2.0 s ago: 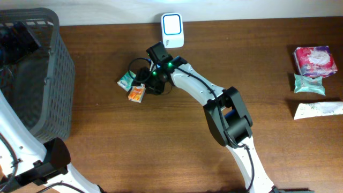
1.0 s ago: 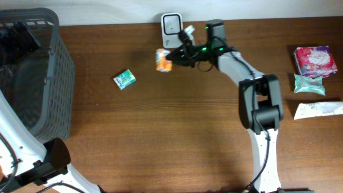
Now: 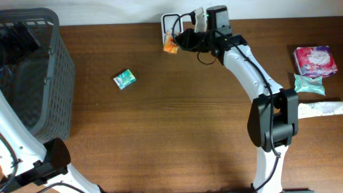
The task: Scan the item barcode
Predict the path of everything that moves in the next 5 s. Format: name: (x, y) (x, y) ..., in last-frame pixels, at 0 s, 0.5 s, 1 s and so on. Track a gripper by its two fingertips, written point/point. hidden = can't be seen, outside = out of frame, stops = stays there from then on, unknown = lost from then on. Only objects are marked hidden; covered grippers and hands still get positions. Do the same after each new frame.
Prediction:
small orange packet: (171, 42) hidden hidden hidden (334, 90) stops
small teal tissue pack: (124, 79) (124, 79) (124, 79) (124, 79) (124, 79) (124, 79) (125, 82) (133, 84) (153, 80) (199, 99) (205, 100)
robot's right gripper: (177, 41)/(177, 41) (179, 11)/(179, 11) (207, 10)/(207, 10) (328, 66)/(328, 66) (329, 70)/(342, 86) (169, 43)/(186, 48) (115, 72)/(129, 78) (132, 87)/(142, 92) (153, 78)/(153, 78) (198, 94)/(206, 98) (207, 101)/(220, 102)

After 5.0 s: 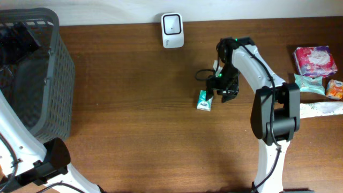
small teal tissue pack: (205, 100) (195, 93) (180, 61) (168, 53) (173, 29) hidden hidden hidden (329, 78) stops
robot's right gripper: (207, 101)/(220, 102) (194, 92)/(194, 92) (175, 50)/(175, 50) (170, 53)/(170, 53) (175, 16)/(175, 16) (178, 22)/(178, 22) (285, 40)/(285, 40) (313, 73)/(337, 85) (304, 68)/(339, 85) (258, 135)/(291, 144) (254, 138)/(286, 147)

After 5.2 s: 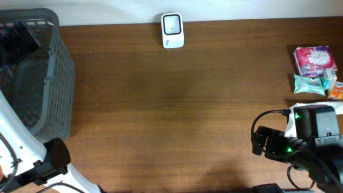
robot's left gripper: (7, 61)/(36, 40) (7, 61)/(36, 40) (7, 61)/(36, 40) (7, 61)/(36, 40) (7, 61)/(36, 40) (7, 61)/(36, 40) (7, 61)/(36, 40) (7, 61)/(36, 40) (7, 61)/(36, 40) (7, 61)/(36, 40) outside/(30, 39)
robot's right gripper: (253, 139)/(285, 147) (256, 149)/(286, 155) (251, 141)/(282, 143) (244, 139)/(273, 136) (245, 138)/(274, 134) (239, 123)/(266, 120) (239, 116)/(267, 113) (237, 118)/(264, 115) (240, 118)/(268, 115) stops

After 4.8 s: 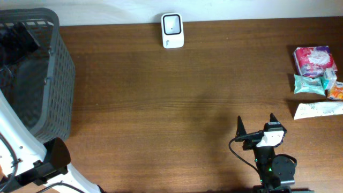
robot's left gripper: (6, 61)/(35, 40) (15, 51)/(57, 43) (99, 93)/(126, 100) (109, 102)/(139, 118) (75, 125)/(105, 119) (75, 124)/(104, 119) (79, 126)/(108, 121) (83, 124)/(113, 122) stops

